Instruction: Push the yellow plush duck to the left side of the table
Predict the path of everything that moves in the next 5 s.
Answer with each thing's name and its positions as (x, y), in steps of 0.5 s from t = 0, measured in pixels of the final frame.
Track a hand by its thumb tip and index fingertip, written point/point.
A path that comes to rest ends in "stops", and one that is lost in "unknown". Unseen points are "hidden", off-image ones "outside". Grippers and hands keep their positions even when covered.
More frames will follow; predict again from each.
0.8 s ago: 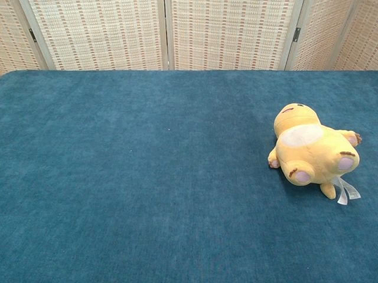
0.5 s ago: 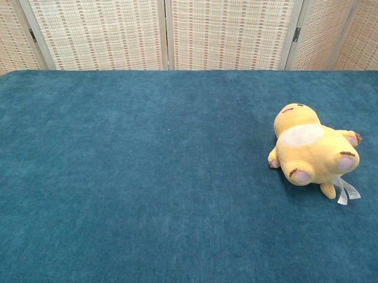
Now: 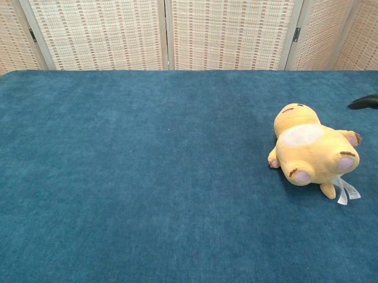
yellow plush toy: (312, 147) (308, 147) (222, 146) (189, 172) (170, 188) (172, 189) (172, 189) (173, 191) (131, 181) (59, 171) (32, 180)
right robot hand: (377, 171)/(348, 107) (321, 170)/(292, 123) (234, 169)/(208, 122) (217, 192)/(177, 124) (207, 206)/(158, 124) outside outside outside outside outside outside
left robot hand: outside outside outside outside outside outside (85, 240)/(146, 158) (151, 230)/(201, 173) (122, 210)/(161, 165) (53, 192)/(85, 149) (14, 206)/(54, 148)

